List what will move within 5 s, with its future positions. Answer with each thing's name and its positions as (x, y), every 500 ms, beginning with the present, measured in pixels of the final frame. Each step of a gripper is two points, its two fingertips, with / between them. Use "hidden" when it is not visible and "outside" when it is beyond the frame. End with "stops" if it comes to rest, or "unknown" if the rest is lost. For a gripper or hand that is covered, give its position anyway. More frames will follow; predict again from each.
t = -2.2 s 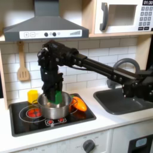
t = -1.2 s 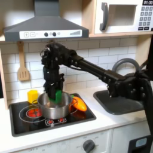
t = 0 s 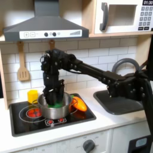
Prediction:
green block: (55, 107) (55, 107) (55, 107) (55, 108) (55, 108) (55, 108) (55, 108) (53, 108) (50, 109) (42, 110) (38, 111)
steel pot: (55, 105) (55, 105) (55, 105) (55, 105) (55, 105) (55, 105) (55, 106) (54, 106) (50, 106) (43, 108) (39, 109)
gripper: (50, 104)/(57, 99) (50, 106)/(58, 99) (49, 98)/(58, 91) (48, 97)/(57, 90) (47, 103)/(56, 97) (47, 105)/(55, 99) (45, 106)/(54, 100) (40, 105)/(49, 99) (37, 107)/(46, 101) (29, 110)/(37, 104) (24, 110)/(33, 104)

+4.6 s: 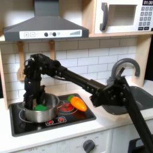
green block: (41, 110) (37, 111) (36, 111) stops
steel pot: (42, 108) (38, 109) (36, 109) stops
gripper: (28, 110)/(36, 104) (24, 109)/(32, 104) (22, 109)/(30, 103) (24, 112)/(32, 106) (29, 108)/(38, 102) (33, 105)/(42, 99) (38, 104)/(47, 97) (47, 105)/(57, 98) (57, 105)/(68, 98) (66, 104)/(76, 98) (72, 101)/(83, 95)

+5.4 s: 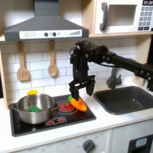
gripper: (76, 99)/(87, 94) (73, 93)/(83, 89) (69, 93)/(79, 89) (71, 99)/(82, 95) (73, 99)/(83, 95) (73, 99)/(83, 95) (73, 99)/(83, 95) (72, 100)/(82, 96) (72, 105)/(82, 101) (75, 106)/(86, 103) (78, 107)/(88, 104)

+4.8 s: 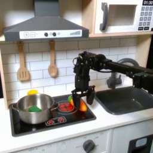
orange toy carrot: (77, 103) (77, 103) (78, 103) (78, 103) (78, 103) (77, 103) (74, 101) (71, 100) (72, 100) (71, 98) (69, 95)
gripper: (77, 107)/(87, 104) (77, 105)/(86, 102) (75, 104)/(84, 101) (73, 106)/(81, 103) (74, 108)/(80, 105) (74, 107)/(80, 105) (70, 105)/(76, 102) (67, 105)/(74, 102) (67, 105)/(74, 102) (69, 107)/(76, 104) (67, 99)/(74, 96)

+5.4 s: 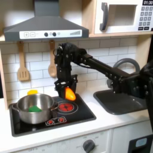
green block: (35, 111) (35, 111) (35, 111) (35, 112) (35, 113) (31, 118) (31, 119) (31, 119) (31, 119) (30, 120) (30, 120)
steel pot: (36, 109) (36, 109) (36, 109) (36, 109) (36, 111) (32, 116) stops
orange toy carrot: (67, 93) (58, 92) (48, 92) (47, 93) (47, 97) (42, 101) (41, 99) (37, 99) (33, 102) (35, 107) (34, 112)
gripper: (62, 97)/(69, 94) (53, 96)/(60, 93) (43, 97)/(50, 93) (43, 96)/(50, 92) (42, 102)/(48, 98) (37, 107)/(44, 102) (36, 103)/(43, 98) (34, 102)/(41, 97) (28, 107)/(35, 102) (30, 114)/(37, 109) (28, 115)/(38, 108)

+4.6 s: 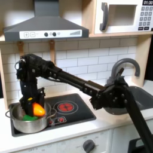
green block: (30, 120) (30, 120) (29, 120) (30, 120) (31, 120) (31, 119) (32, 116) (33, 113) (39, 111) (45, 109) (45, 109)
steel pot: (31, 117) (31, 117) (31, 117) (32, 116) (32, 116) (33, 115) (35, 113) (37, 111) (45, 110) (53, 109) (53, 109)
orange toy carrot: (35, 109) (34, 113) (34, 113) (35, 113) (36, 113) (38, 112) (39, 110) (42, 109) (50, 108) (57, 107) (58, 108)
gripper: (30, 114)/(37, 109) (28, 115)/(38, 108) (28, 115)/(38, 108) (30, 115)/(40, 108) (34, 114)/(44, 108) (35, 115)/(45, 108) (38, 115)/(47, 108) (39, 114)/(49, 108) (50, 114)/(60, 108) (53, 115)/(63, 109) (55, 115)/(65, 109)

